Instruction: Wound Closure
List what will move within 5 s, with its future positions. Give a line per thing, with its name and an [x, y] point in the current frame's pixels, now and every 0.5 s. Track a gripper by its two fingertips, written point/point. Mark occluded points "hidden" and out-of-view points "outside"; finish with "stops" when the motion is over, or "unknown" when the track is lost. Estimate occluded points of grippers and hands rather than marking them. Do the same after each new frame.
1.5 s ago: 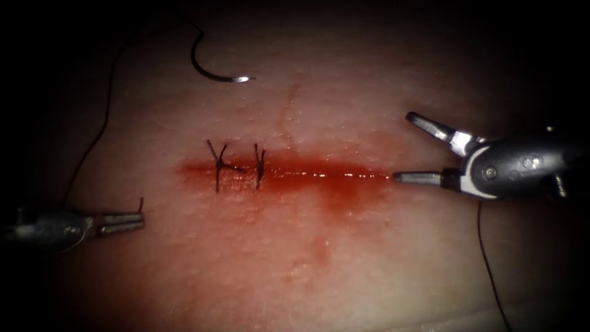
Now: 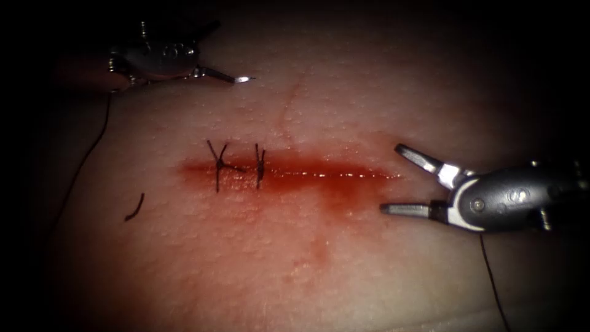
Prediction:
curved suture needle: [210, 66] [209, 68] [209, 69] [208, 70] [210, 62] [229, 69] [249, 94] [261, 123] [275, 144] [284, 151] [290, 154]
black suture thread: [88, 155] [88, 155] [88, 155] [81, 158] [70, 161] [79, 159] [99, 157] [117, 158] [135, 157] [142, 155] [144, 155]
left gripper: [219, 24]/[234, 80] [226, 44]/[235, 89] [233, 63]/[236, 98] [237, 81]/[237, 99] [242, 82]/[238, 91] [260, 96]/[255, 108] [272, 132]/[268, 147] [275, 173]/[272, 190] [287, 202]/[283, 220] [298, 210]/[292, 228] [305, 216]/[299, 235]
right gripper: [396, 148]/[381, 208] [395, 150]/[379, 210] [393, 152]/[377, 212] [392, 154]/[377, 213] [393, 155]/[378, 214] [384, 152]/[374, 212] [362, 141]/[355, 193] [334, 126]/[330, 163] [309, 123]/[305, 154] [290, 127]/[285, 152] [272, 124]/[263, 147]

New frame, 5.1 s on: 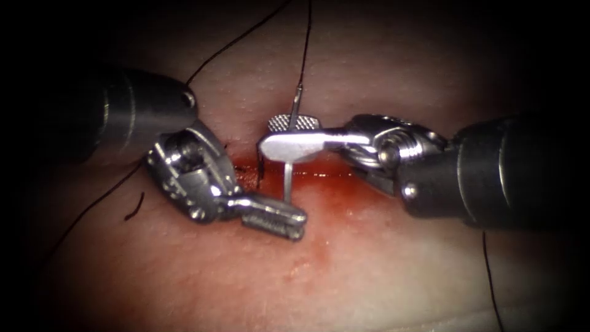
curved suture needle: [291, 155] [292, 155] [294, 155] [312, 153] [323, 149] [330, 129] [322, 118] [310, 108] [304, 103] [299, 102] [298, 113]
black suture thread: [145, 155] [146, 156] [147, 157] [148, 159] [153, 149] [166, 147] [182, 150] [175, 147] [166, 144] [164, 143] [166, 148]
left gripper: [306, 218]/[301, 236] [305, 218]/[300, 236] [303, 213]/[297, 238] [286, 157]/[271, 261] [295, 194]/[292, 227] [296, 187]/[297, 195] [301, 186]/[301, 193] [300, 192]/[300, 199] [298, 201]/[299, 208] [295, 202]/[296, 211] [292, 201]/[293, 210]
right gripper: [268, 124]/[259, 146] [264, 131]/[259, 145] [262, 137]/[260, 143] [283, 123]/[280, 130] [298, 98]/[294, 113] [311, 75]/[306, 89] [302, 71]/[296, 88] [289, 67]/[283, 85] [283, 66]/[277, 84] [278, 70]/[272, 88] [277, 85]/[272, 103]

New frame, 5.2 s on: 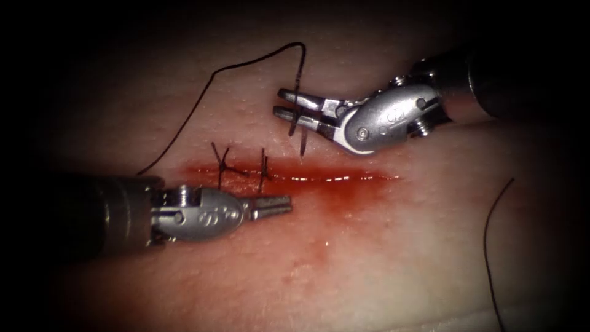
curved suture needle: [300, 121] [285, 168] [285, 192] [298, 190] [301, 171] [301, 150] [298, 144] [294, 149] [292, 154] [294, 157] [296, 159]
black suture thread: [167, 151] [159, 166] [159, 174] [163, 176] [164, 162] [163, 144] [166, 137] [171, 139] [174, 140] [171, 142] [169, 143]
left gripper: [290, 200]/[291, 209] [273, 197]/[274, 206] [270, 196]/[271, 206] [278, 199]/[279, 207] [285, 201]/[286, 209] [290, 202]/[291, 210] [292, 203]/[292, 211] [290, 204]/[291, 211] stops
right gripper: [278, 93]/[274, 111] [271, 135]/[268, 152] [273, 164]/[269, 180] [282, 162]/[277, 179] [280, 136]/[275, 152] [276, 105]/[272, 121] [271, 99]/[268, 113] [267, 110]/[263, 121] [266, 117]/[261, 128] [276, 110]/[267, 134] [284, 104]/[273, 134]

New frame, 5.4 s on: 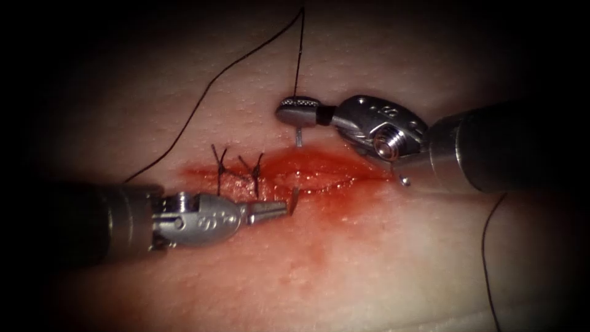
curved suture needle: [298, 159] [296, 172] [295, 175] [295, 177] [296, 180] [296, 186] [294, 204] [293, 226] [280, 141] [267, 62] [264, 67]
black suture thread: [174, 143] [173, 145] [176, 144] [178, 143] [180, 143] [179, 148] [156, 153] [145, 165] [138, 146] [115, 118] [115, 108]
left gripper: [287, 205]/[288, 213] [284, 204]/[285, 212] [282, 199]/[281, 220] [296, 192]/[289, 230] [305, 197]/[301, 224] [307, 204]/[305, 219] [306, 213]/[304, 228] [303, 239]/[299, 255] [297, 177]/[294, 199] [284, 98]/[283, 123] [287, 103]/[285, 124]
right gripper: [278, 103]/[276, 113] [280, 124]/[277, 132] [335, 117]/[333, 132] [363, 115]/[361, 135] [357, 119]/[355, 139] [356, 120]/[353, 154] [352, 124]/[348, 162] [348, 127]/[343, 161] [346, 132]/[339, 160] [345, 139]/[340, 163] [343, 138]/[338, 164]

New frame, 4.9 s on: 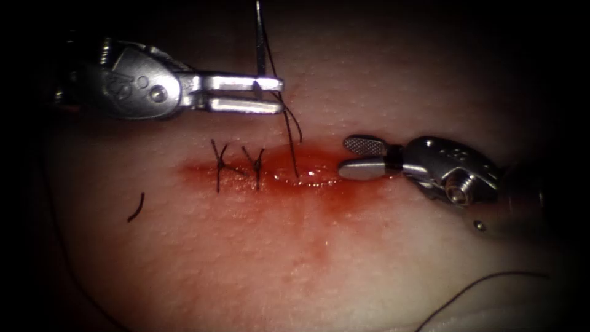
curved suture needle: [260, 50] [282, 134] [300, 155] [314, 168] [318, 169] [339, 154] [344, 158] [342, 169] [331, 178] [325, 161] [318, 144]
black suture thread: [112, 111] [126, 97] [130, 88] [133, 83] [133, 83] [137, 79] [138, 78] [138, 78] [138, 79] [136, 81] [134, 83]
left gripper: [283, 85]/[281, 108] [302, 173]/[301, 191] [320, 196]/[318, 213] [334, 209]/[330, 225] [335, 186]/[322, 239] [316, 176]/[306, 226] [302, 185]/[297, 213] [294, 192]/[292, 199] [298, 177]/[295, 183] [295, 182]/[288, 188] [292, 187]/[281, 193]
right gripper: [343, 143]/[337, 169] [345, 120]/[340, 145] [317, 127]/[311, 149] [296, 137]/[290, 154] [292, 152]/[288, 160] [314, 127]/[311, 134] [321, 122]/[318, 132] [320, 127]/[316, 140] [308, 135]/[305, 148] [306, 116]/[302, 130] [303, 97]/[299, 111]

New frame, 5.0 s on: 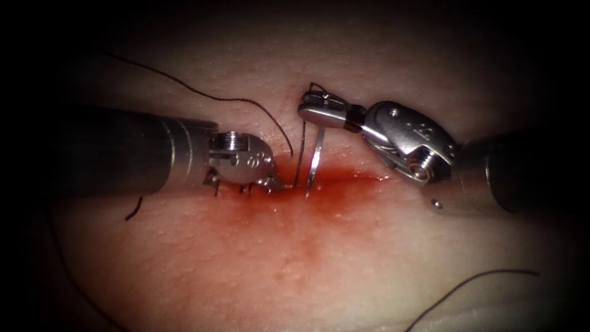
curved suture needle: [318, 144] [303, 148] [299, 150] [299, 160] [299, 170] [299, 168] [299, 163] [299, 160] [299, 154] [296, 151] [294, 151]
left gripper: [292, 187]/[281, 193] [289, 190]/[277, 198] [289, 189]/[274, 199] [282, 167]/[270, 196] [276, 145]/[265, 193] [275, 165]/[273, 202] [284, 210]/[283, 236] [291, 228]/[290, 250] stops
right gripper: [303, 97]/[299, 111] [294, 97]/[288, 112] [288, 97]/[281, 113] [285, 113]/[279, 129] [283, 130]/[276, 145] [285, 127]/[279, 143] [286, 115]/[281, 129] [286, 108]/[281, 122] [284, 101]/[280, 114] [281, 100]/[277, 112] [278, 102]/[275, 113]

